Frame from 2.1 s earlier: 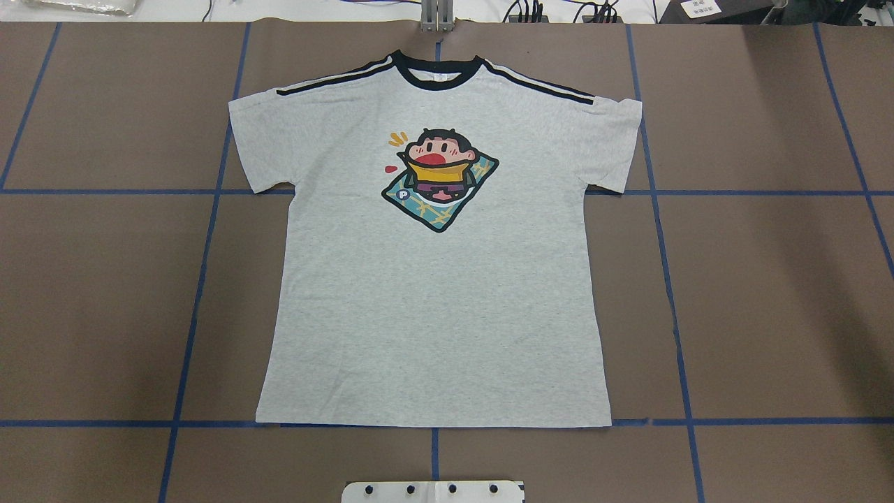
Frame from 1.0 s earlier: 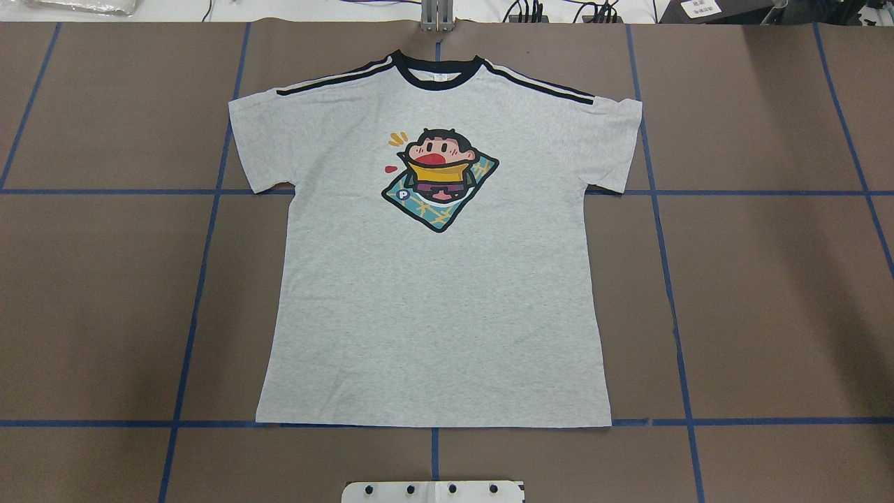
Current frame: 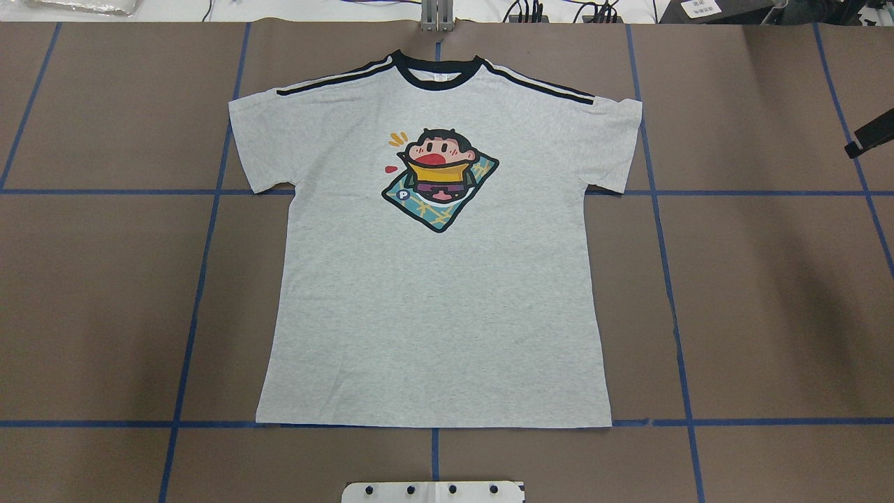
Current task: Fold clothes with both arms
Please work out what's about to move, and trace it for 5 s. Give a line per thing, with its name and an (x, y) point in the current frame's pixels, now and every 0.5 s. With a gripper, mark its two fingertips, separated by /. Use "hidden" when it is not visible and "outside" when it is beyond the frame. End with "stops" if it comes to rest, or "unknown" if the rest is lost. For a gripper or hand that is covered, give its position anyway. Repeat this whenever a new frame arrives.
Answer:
robot's right gripper: (846, 152)/outside (741, 118)/(785, 110) (664, 109)/(705, 106) (625, 97)/(660, 100) (620, 87)/(651, 96) (619, 91)/(647, 100) (620, 96)/(645, 104) (627, 100)/(641, 105) (629, 96)/(630, 96) (604, 94)/(604, 94) (534, 101)/(535, 101)

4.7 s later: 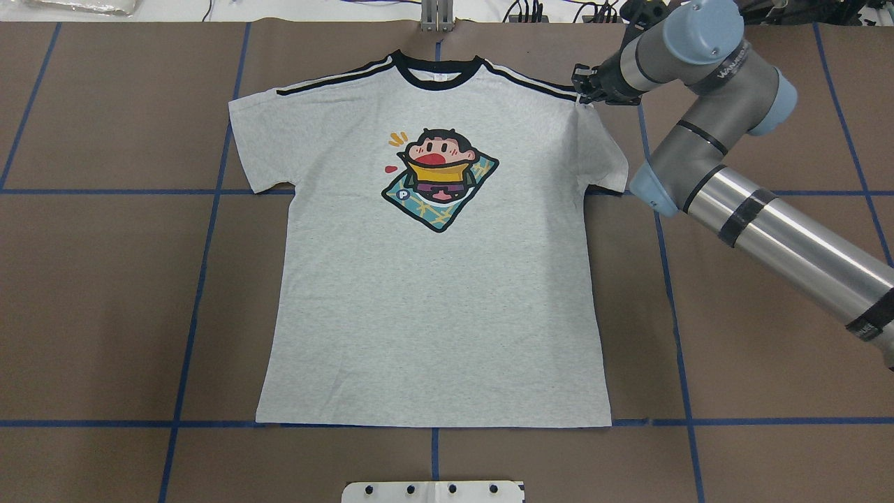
robot's left gripper: outside outside outside outside (7, 115)/(56, 121) (131, 124)/(176, 119) (186, 111)/(225, 105) (218, 107)/(253, 99) (228, 107)/(254, 101) (228, 110)/(249, 104) (239, 105)/(240, 105)
robot's right gripper: (579, 99)/(580, 99) (513, 98)/(514, 98) (506, 96)/(508, 96) (486, 86)/(523, 98) (515, 110)/(560, 125) (581, 113)/(626, 132) (639, 101)/(683, 122) (646, 96)/(691, 116) stops

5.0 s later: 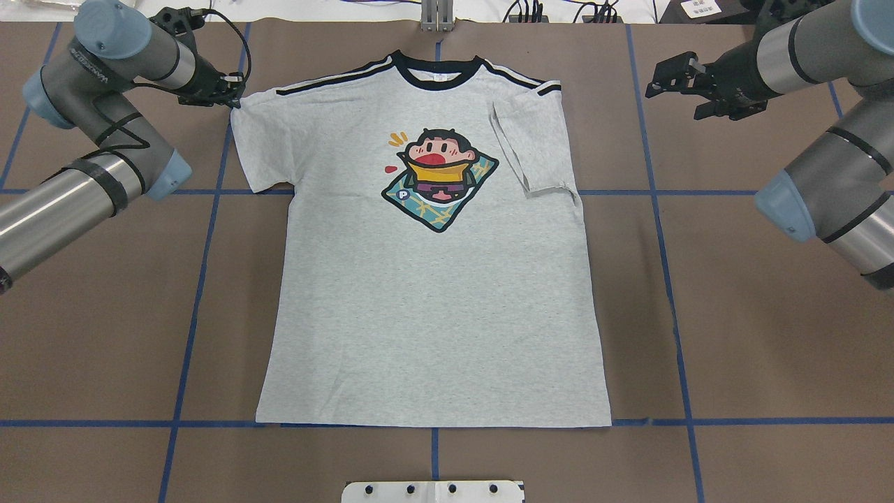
robot's left gripper: (238, 106)/(239, 106) (274, 92)/(274, 92) (333, 105)/(334, 104) (342, 90)/(342, 90) (342, 87)/(354, 82) (335, 110)/(362, 97) (305, 148)/(335, 133) (291, 159)/(323, 143) (285, 167)/(318, 151) (287, 175)/(320, 159) (286, 176)/(321, 159)
robot's right gripper: (648, 92)/(693, 113) (648, 92)/(692, 113) (653, 97)/(697, 117) (653, 97)/(698, 117) (653, 97)/(698, 118) (644, 152)/(688, 178) (618, 247)/(662, 275) (580, 336)/(625, 373) (570, 376)/(612, 412) (575, 402)/(615, 433) (584, 407)/(620, 435)

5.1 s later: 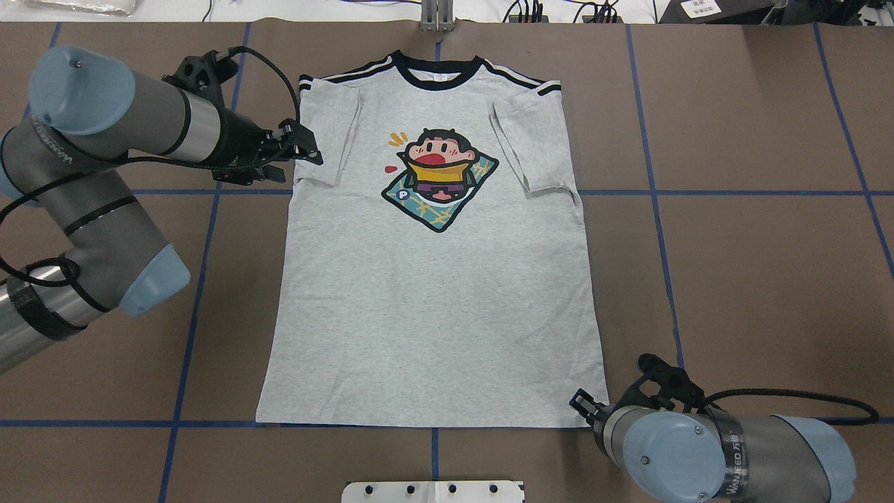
robot's left gripper: (286, 176)/(321, 159) (285, 176)/(319, 160) (285, 176)/(320, 159) (307, 211)/(341, 190) (271, 311)/(307, 291) (256, 382)/(292, 361) (252, 405)/(288, 384) (252, 410)/(284, 392) (253, 419)/(282, 403) (267, 417)/(270, 415) (274, 416)/(276, 415)
robot's right gripper: (585, 408)/(620, 435) (594, 413)/(614, 429) (601, 418)/(606, 422) (600, 419)/(601, 420) (601, 407)/(602, 408) (596, 409)/(597, 410) (594, 412)/(595, 412) stops

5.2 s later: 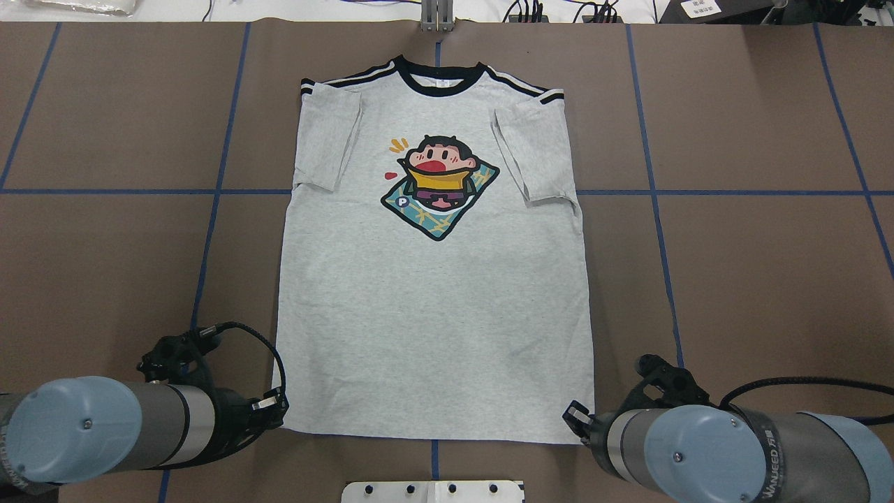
grey cartoon-print T-shirt: (434, 261) (438, 293) (438, 278) (437, 258) (438, 236) (438, 212) (437, 200) (435, 194) (432, 191) stops
robot's left gripper: (279, 421)/(280, 420) (283, 454)/(285, 453) (276, 460)/(278, 459) (270, 366)/(271, 365) (266, 244)/(267, 244) (284, 186)/(286, 186) (283, 156)/(284, 156) (288, 138)/(289, 138) (282, 135)/(283, 135) (273, 129)/(277, 127) (254, 117)/(272, 111)
robot's right gripper: (587, 437)/(588, 438) (599, 471)/(600, 472) (614, 460)/(615, 461) (606, 365)/(607, 366) (598, 259)/(599, 259) (598, 188)/(599, 189) (588, 146)/(589, 146) (578, 128)/(578, 128) (574, 123)/(574, 123) (568, 120)/(570, 122) (549, 115)/(575, 135)

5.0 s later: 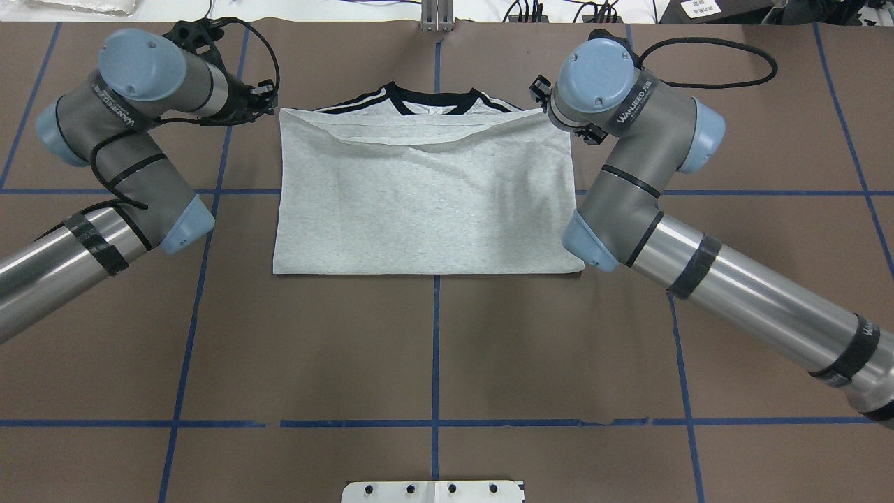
grey cartoon-print T-shirt: (427, 186) (427, 186) (427, 186) (427, 186) (427, 186) (427, 186) (429, 189) (457, 236) (499, 305) (520, 355) (522, 362)
robot's left gripper: (254, 118)/(272, 112) (254, 114)/(273, 107) (259, 119)/(278, 111) (259, 119)/(278, 111) (253, 122)/(273, 114) (250, 124)/(269, 116) (251, 123)/(270, 115) (257, 123)/(276, 114) (277, 156)/(301, 142) (272, 218)/(316, 191) (290, 283)/(332, 254)
robot's right gripper: (551, 114)/(574, 132) (553, 168)/(592, 200) (561, 220)/(600, 252) (564, 249)/(596, 275) (570, 261)/(578, 268) (568, 264)/(568, 264) (576, 269)/(576, 269) (593, 320)/(593, 320) (612, 467)/(612, 467) outside outside

